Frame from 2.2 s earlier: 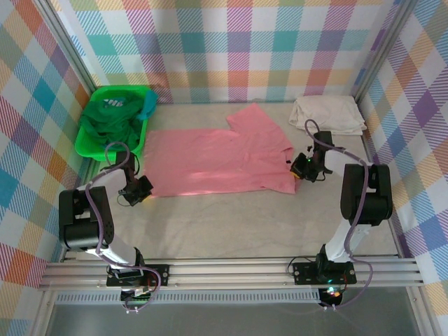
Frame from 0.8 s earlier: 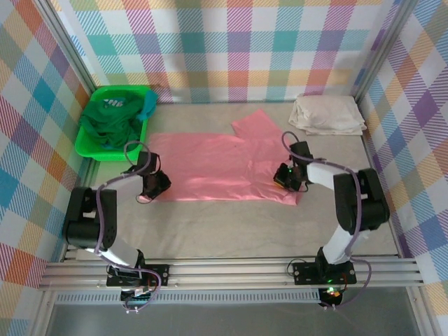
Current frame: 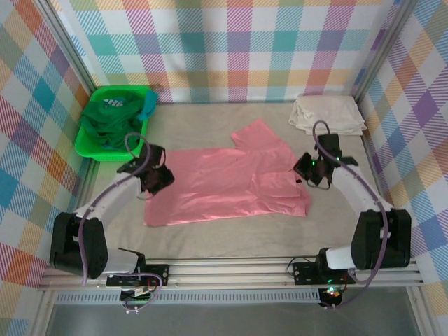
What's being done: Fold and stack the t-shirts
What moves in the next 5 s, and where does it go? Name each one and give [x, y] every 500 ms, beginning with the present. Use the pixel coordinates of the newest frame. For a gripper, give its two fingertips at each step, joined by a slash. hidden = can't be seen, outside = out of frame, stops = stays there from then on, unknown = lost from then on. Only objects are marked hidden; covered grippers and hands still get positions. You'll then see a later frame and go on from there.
pink t-shirt: [232, 180] [232, 180] [230, 181] [228, 183] [233, 183] [244, 183] stops
robot's left gripper: [165, 183]/[168, 181] [153, 146]/[160, 143] [163, 159]/[170, 156] [157, 165]/[164, 161] [152, 172]/[161, 168] [166, 147]/[177, 144] [170, 144]/[181, 141] [176, 144]/[176, 144] [171, 145]/[172, 145] [169, 150]/[169, 150] [169, 150]/[169, 150]
robot's right gripper: [296, 170]/[296, 171] [280, 130]/[282, 131] [267, 114]/[269, 115] [262, 145]/[262, 145] [282, 163]/[282, 163] [288, 160]/[289, 161] [289, 138]/[294, 141] [291, 129]/[297, 133] [294, 128]/[305, 133] [293, 133]/[303, 137] [294, 132]/[296, 133]

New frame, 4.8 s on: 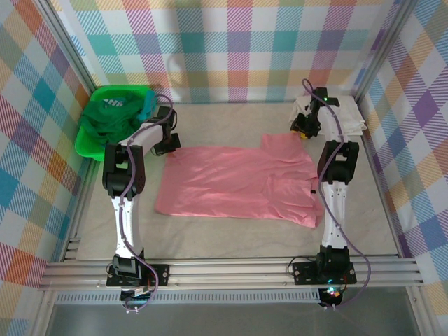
pink t-shirt: [244, 181] [242, 181] [240, 179] [238, 174] [237, 177] [235, 168] [236, 171] [238, 179] [238, 182] stops
robot's left gripper: [169, 150]/[169, 150] [167, 149]/[167, 149] [158, 144]/[158, 144] [154, 151]/[154, 151] [148, 160]/[148, 160] [151, 139]/[151, 139] [152, 148]/[153, 148] [151, 155]/[151, 155] [149, 177]/[158, 175] [165, 163]/[174, 162] [169, 172]/[178, 171]
robot's right gripper: [292, 132]/[299, 135] [290, 132]/[290, 132] [286, 100]/[287, 101] [290, 116]/[290, 116] [298, 131]/[298, 131] [305, 110]/[305, 110] [305, 116]/[305, 116] [308, 131]/[308, 132] [313, 158]/[319, 162] [273, 148]/[282, 150] [269, 159]/[278, 160]

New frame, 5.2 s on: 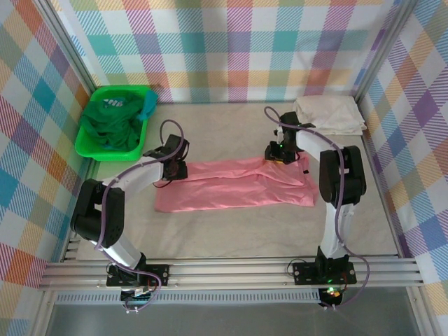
pink t-shirt: [238, 183] [238, 183] [238, 183] [237, 183] [237, 183] [225, 178] [215, 176] [214, 174] [218, 171] [227, 163] [228, 162]
robot's left gripper: [171, 173]/[181, 172] [170, 174]/[180, 173] [167, 175]/[177, 174] [163, 175]/[175, 174] [171, 166]/[171, 166] [164, 195]/[165, 195] [170, 209]/[172, 208] [182, 184]/[182, 184] [183, 192]/[183, 192] [212, 181]/[212, 181] [197, 199]/[197, 199]
robot's right gripper: [267, 159]/[276, 161] [270, 160]/[270, 160] [270, 170]/[271, 170] [270, 191]/[278, 192] [277, 167]/[277, 167] [264, 163]/[265, 163] [235, 132]/[235, 132] [248, 151]/[248, 151] [239, 148]/[239, 148] [243, 132]/[244, 132] [249, 141]/[252, 142]

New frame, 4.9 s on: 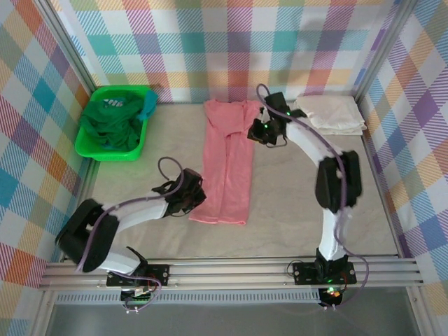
pink t-shirt: [228, 162] [228, 162] [228, 162] [228, 162] [228, 162] [228, 162] [228, 162] [227, 169] [228, 172] [228, 158] [228, 154]
robot's left gripper: [200, 197]/[201, 197] [189, 210]/[193, 208] [188, 216]/[192, 214] [194, 212]/[198, 211] [193, 214]/[196, 213] [195, 212]/[196, 212] [194, 215]/[194, 215] [195, 226]/[195, 226] [200, 222]/[200, 222] [196, 190]/[196, 190] [202, 166]/[202, 165]
robot's right gripper: [249, 138]/[251, 139] [248, 200]/[253, 201] [244, 201]/[250, 202] [245, 202]/[251, 203] [248, 207]/[255, 209] [243, 219]/[252, 223] [239, 218]/[244, 221] [249, 231]/[250, 231] [255, 226]/[255, 227] [254, 194]/[255, 194] [253, 170]/[254, 170]

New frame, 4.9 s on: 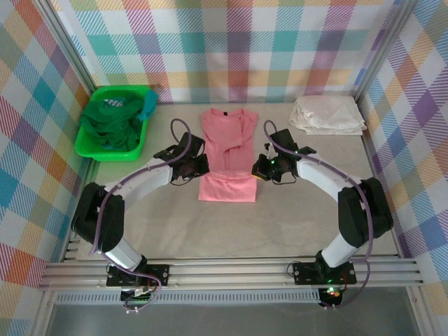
pink t-shirt: [228, 155] [229, 151] [229, 150] [229, 150] [229, 150] [229, 150] [228, 150] [228, 150] [229, 156] [230, 167] [232, 177]
robot's left gripper: [202, 168]/[202, 168] [201, 152]/[205, 151] [190, 152]/[201, 150] [194, 189]/[202, 187] [201, 189]/[209, 187] [205, 187]/[205, 187] [204, 185]/[204, 185] [204, 185]/[204, 185] [202, 185]/[202, 185] [200, 189]/[200, 189] [203, 214]/[203, 214]
robot's right gripper: [253, 173]/[253, 174] [250, 152]/[251, 152] [256, 154]/[263, 158] [255, 185]/[263, 188] [254, 181]/[261, 185] [254, 186]/[262, 190] [248, 187]/[256, 192] [247, 185]/[255, 190] [247, 188]/[248, 189] [249, 192]/[249, 192] [257, 217]/[257, 217]

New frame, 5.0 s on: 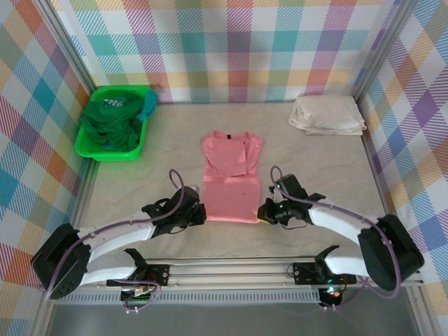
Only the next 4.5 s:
pink t-shirt: [232, 177] [233, 174] [235, 171] [235, 167] [236, 160] [237, 157] [237, 156] [234, 162] [232, 169] [232, 169]
robot's left gripper: [203, 214]/[203, 214] [203, 225]/[203, 225] [202, 184]/[202, 184] [207, 151]/[207, 151] [210, 141]/[211, 141] [204, 119]/[213, 117] [219, 160]/[223, 159] [213, 173]/[217, 173] [207, 165]/[215, 164] [206, 170]/[213, 169]
robot's right gripper: [257, 217]/[257, 217] [262, 224]/[263, 224] [264, 180]/[264, 180] [263, 153]/[263, 154] [262, 140]/[262, 141] [263, 118]/[267, 121] [252, 155]/[252, 155] [257, 173]/[258, 174] [254, 152]/[264, 157] [244, 163]/[254, 167]

